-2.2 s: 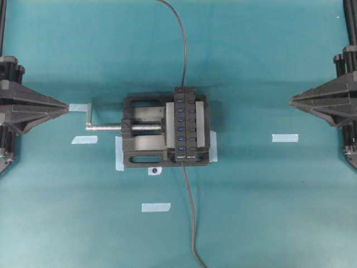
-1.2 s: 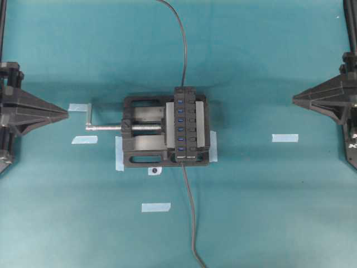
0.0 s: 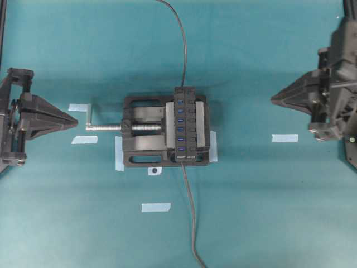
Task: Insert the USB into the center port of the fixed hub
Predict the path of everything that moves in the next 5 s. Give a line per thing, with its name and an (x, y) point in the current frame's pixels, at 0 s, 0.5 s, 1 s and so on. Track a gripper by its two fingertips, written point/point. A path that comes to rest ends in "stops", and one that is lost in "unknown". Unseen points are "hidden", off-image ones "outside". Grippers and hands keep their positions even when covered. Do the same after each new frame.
right gripper: (271, 98)/(271, 101) (256, 91)/(256, 94) (240, 89)/(240, 91) (219, 88)/(219, 91) (203, 87)/(203, 89) (194, 86)/(194, 92) (186, 83)/(186, 99) (182, 84)/(182, 100) (179, 86)/(178, 100) stops

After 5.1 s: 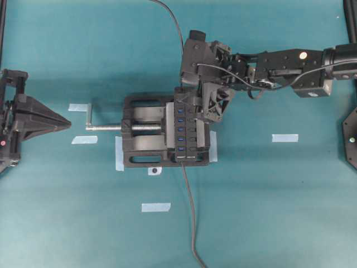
black USB plug with cable: (181, 90) (180, 90) (179, 90) (178, 90) (178, 90) (178, 92) (178, 97) (178, 101) (178, 103) (178, 107) (179, 110)
right gripper: (176, 87)/(175, 100) (175, 88)/(175, 94) (175, 89)/(174, 92) (174, 89)/(174, 92) (174, 89)/(173, 92) (174, 91)/(173, 94) (174, 96)/(173, 100) (174, 100)/(174, 103) (175, 103)/(174, 106) (176, 106)/(175, 109) (177, 109)/(177, 113)

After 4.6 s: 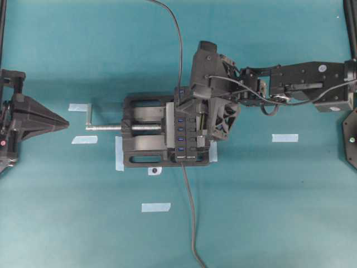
black USB plug with cable: (178, 107) (180, 111) (180, 115) (180, 115) (180, 116) (179, 116) (177, 117) (178, 117) stops
right gripper: (176, 107)/(175, 110) (177, 110)/(177, 113) (178, 114)/(177, 117) (177, 115)/(177, 118) (177, 115)/(177, 119) (176, 116)/(176, 119) (175, 116)/(175, 119) (176, 116)/(175, 119) stops

